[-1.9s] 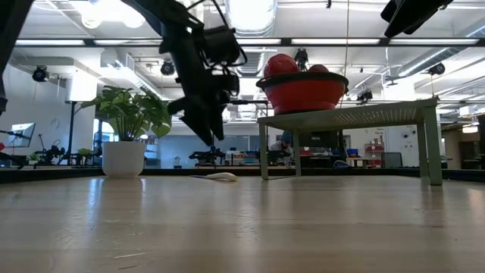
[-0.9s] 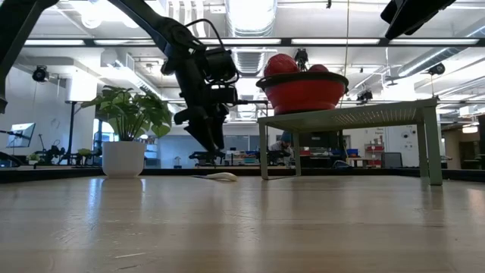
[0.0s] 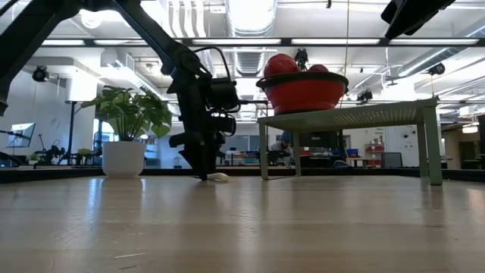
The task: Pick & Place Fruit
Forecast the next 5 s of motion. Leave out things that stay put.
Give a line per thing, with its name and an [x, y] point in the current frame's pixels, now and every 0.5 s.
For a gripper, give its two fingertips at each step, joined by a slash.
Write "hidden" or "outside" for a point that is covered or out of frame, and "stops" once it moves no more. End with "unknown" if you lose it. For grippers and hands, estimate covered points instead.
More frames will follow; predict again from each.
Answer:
knife with cream handle: [211, 177] [206, 177] [197, 178] [189, 164] [195, 127] [244, 64] hidden hidden hidden hidden hidden
robot's left gripper: [209, 178]/[200, 181] [199, 179]/[194, 180] [191, 179]/[190, 180] [187, 163]/[185, 163] [189, 128]/[186, 130] [234, 63]/[232, 67] outside/[278, 1] outside outside outside outside
robot's right gripper: [390, 37]/[390, 37] [390, 37]/[390, 37] [390, 37]/[390, 37] [391, 37]/[391, 37] [398, 33]/[398, 33] outside outside outside outside outside outside

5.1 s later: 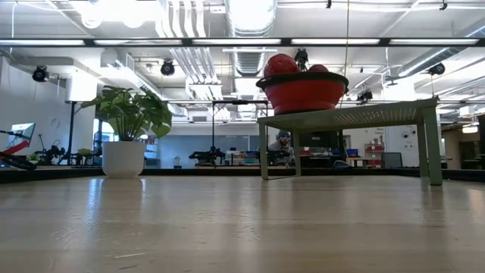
knife with cream handle: hidden hidden hidden [370, 0] [400, 27] [415, 56] [414, 78] [407, 89] [399, 100] [405, 101] [405, 101]
robot's right gripper: outside outside outside outside [412, 30]/[415, 32] [425, 59]/[429, 60] [417, 81]/[421, 82] [408, 95]/[413, 95] [399, 103]/[404, 103] [396, 99]/[408, 100] [386, 74]/[396, 78]

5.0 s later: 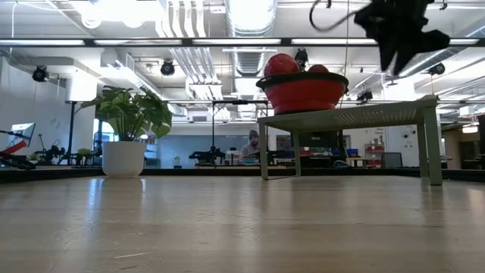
robot's left gripper: outside outside outside [161, 5]/[161, 5] [137, 19]/[136, 19] [121, 38]/[120, 37] [118, 64]/[117, 64] stops
robot's right gripper: [386, 74]/[396, 78] [354, 29]/[355, 31] outside outside [388, 23]/[388, 23] [398, 31]/[398, 31] [400, 54]/[400, 54] [395, 64]/[395, 64] [393, 80]/[393, 80] [394, 85]/[394, 85] [394, 85]/[394, 85]

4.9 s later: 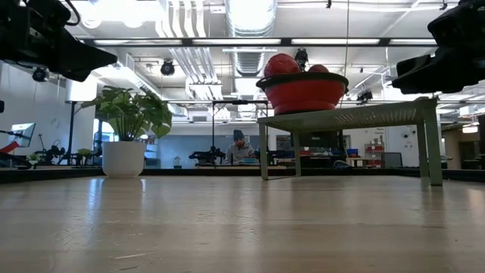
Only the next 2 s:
robot's right gripper: [394, 85]/[394, 85] [392, 62]/[392, 62] [393, 27]/[393, 27] stops

